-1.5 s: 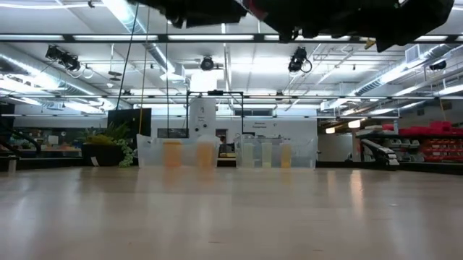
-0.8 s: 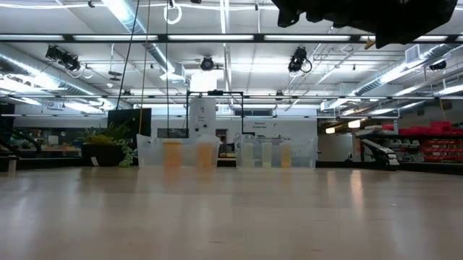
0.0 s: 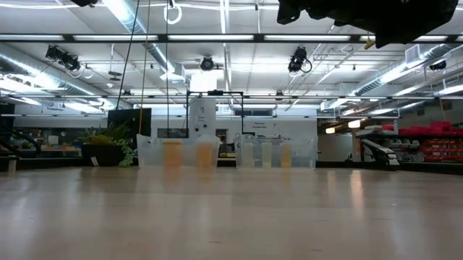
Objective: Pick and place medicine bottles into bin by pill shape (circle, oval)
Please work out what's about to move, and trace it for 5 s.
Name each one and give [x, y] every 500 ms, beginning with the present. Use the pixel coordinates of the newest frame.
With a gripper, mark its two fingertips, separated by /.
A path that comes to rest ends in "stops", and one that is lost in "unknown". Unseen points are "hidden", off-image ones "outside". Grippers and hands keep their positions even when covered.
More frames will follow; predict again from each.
clear bottle of red pills: hidden hidden hidden hidden hidden [257, 89] [261, 148] [265, 159] stops
robot's left gripper: outside outside outside outside outside [251, 84]/[255, 80] [263, 143]/[269, 142] [264, 156]/[270, 154] [258, 160]/[268, 160] [255, 162]/[265, 163] [244, 158]/[253, 159]
robot's right gripper: outside outside outside outside [287, 64]/[274, 69] [302, 76]/[291, 80] [302, 75]/[290, 79] [302, 75]/[290, 79] [302, 79]/[291, 83] [282, 119]/[275, 120] [266, 129]/[259, 130]

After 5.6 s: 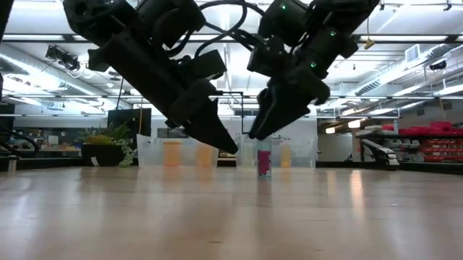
clear bottle of red pills: [264, 159] [264, 159] [264, 159] [264, 159] [263, 157] [261, 149] [263, 129] [271, 97] [280, 112] [286, 128] [289, 138]
robot's right gripper: [261, 137]/[253, 137] [265, 140]/[257, 140] [266, 141]/[260, 142] [265, 141]/[261, 141] [263, 142]/[260, 142] [261, 135]/[258, 135] [264, 117]/[261, 118] [270, 82]/[270, 83] [279, 100]/[280, 100] [282, 120]/[284, 120] [285, 127]/[287, 128]

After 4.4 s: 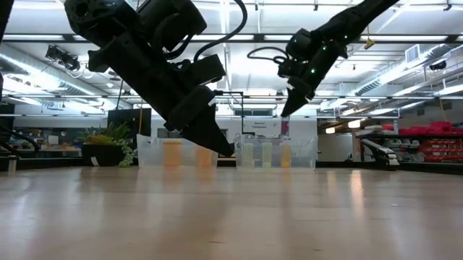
clear bottle of red pills: [285, 126] [288, 136] [292, 146] [294, 152] stops
robot's right gripper: [282, 116]/[284, 116] [285, 127]/[287, 128] [287, 137]/[290, 137] [291, 146]/[294, 146] [292, 147]/[294, 147] [292, 147]/[295, 147] [288, 141]/[292, 141] [284, 105]/[287, 108] [293, 67]/[293, 72] [318, 58]/[314, 65] [337, 70]/[332, 75]

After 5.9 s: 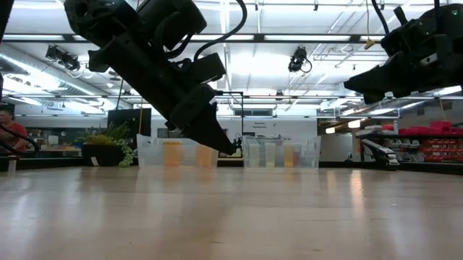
robot's left gripper: [226, 150]/[232, 153] [230, 88]/[233, 86] [219, 62]/[221, 59] [208, 27]/[207, 21] [183, 49]/[181, 44] [153, 48]/[148, 40] [134, 53]/[131, 47] [128, 53]/[128, 53] [118, 51]/[117, 51] [100, 46]/[97, 44] [114, 54]/[113, 54]
robot's right gripper: [350, 81]/[344, 85] [350, 75]/[345, 79] [345, 51]/[340, 56] stops

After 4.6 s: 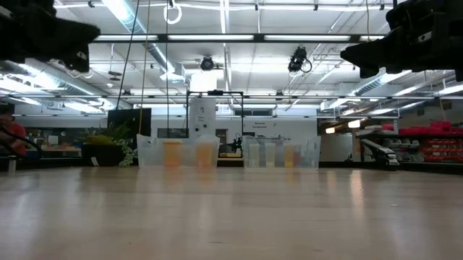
robot's left gripper: [99, 35]/[97, 33] [116, 59]/[115, 58] [118, 65]/[117, 64] [119, 60]/[118, 59] stops
robot's right gripper: [345, 52]/[340, 55] [345, 52]/[340, 55] [345, 52]/[340, 55] [345, 52]/[340, 54] [352, 69]/[346, 72] [353, 61]/[347, 65] [366, 49]/[359, 54] [373, 39]/[366, 44] [370, 50]/[362, 56] [373, 61]/[365, 66] [372, 68]/[364, 68]

